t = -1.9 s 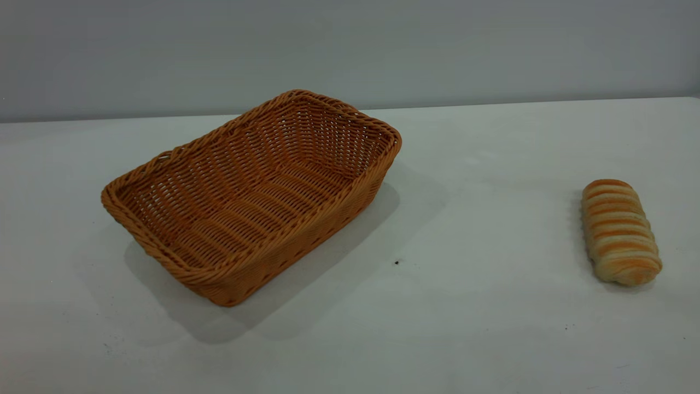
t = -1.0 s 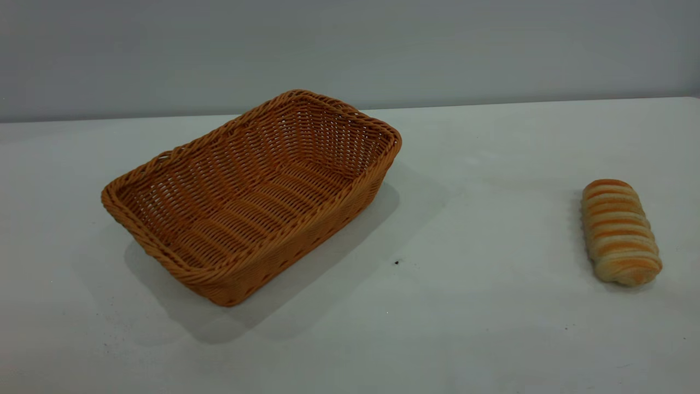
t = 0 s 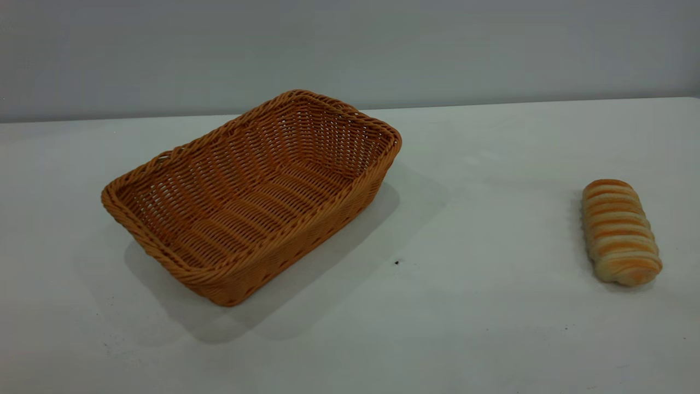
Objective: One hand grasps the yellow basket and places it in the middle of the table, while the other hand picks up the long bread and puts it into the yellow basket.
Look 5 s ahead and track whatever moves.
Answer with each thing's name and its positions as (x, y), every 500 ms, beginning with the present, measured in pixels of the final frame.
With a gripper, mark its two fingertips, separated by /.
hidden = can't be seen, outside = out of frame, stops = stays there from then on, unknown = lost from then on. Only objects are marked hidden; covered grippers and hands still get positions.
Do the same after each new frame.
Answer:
woven wicker basket: (255, 200) (255, 200) (255, 200) (255, 200) (255, 200) (255, 200) (255, 200) (271, 200) (297, 211) (348, 222) (357, 233)
robot's left gripper: outside outside outside outside outside/(27, 171) (63, 229)/(109, 208) (102, 239)/(144, 220) (145, 254)/(178, 237) (163, 236)/(172, 232) (210, 218)/(219, 214) (216, 224)/(225, 221)

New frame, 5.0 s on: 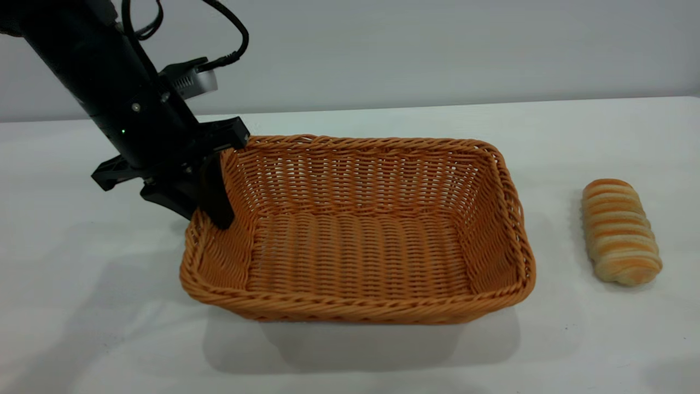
long striped bread: (620, 233) (620, 233) (620, 233) (620, 233) (620, 233) (620, 233) (620, 234) (621, 235) (635, 208) (613, 128) (485, 156)
robot's left gripper: (216, 224)/(225, 221) (199, 228)/(242, 217) (181, 175)/(227, 168) (156, 89)/(204, 82) (143, 45)/(192, 36) (132, 14)/(182, 3) stops
robot's right gripper: outside outside outside (624, 162)/(686, 161) (585, 206)/(638, 204) (606, 221)/(657, 218) (599, 235)/(648, 234) (616, 242)/(631, 241) (637, 226)/(643, 226) (619, 126)/(624, 125) (475, 145)/(480, 144)

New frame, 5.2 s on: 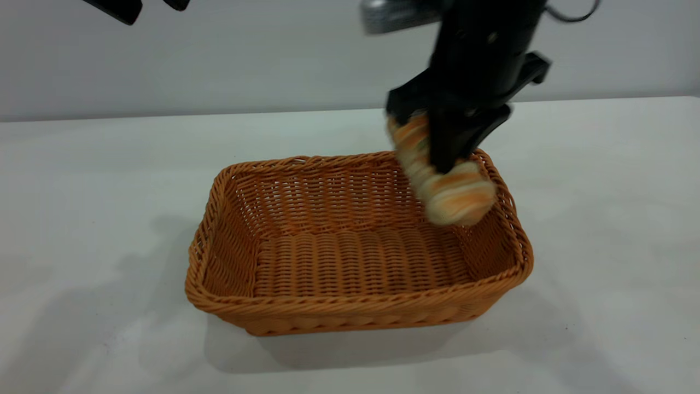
long striped bread: (440, 171) (423, 239) (417, 252) (414, 252) stops
robot's left gripper: (136, 14)/(187, 0) (136, 14)/(187, 0) outside outside outside outside outside outside outside stops
robot's right gripper: (440, 167)/(444, 165) (399, 221)/(420, 211) (389, 189)/(427, 170) (450, 16)/outside outside outside outside outside outside outside outside

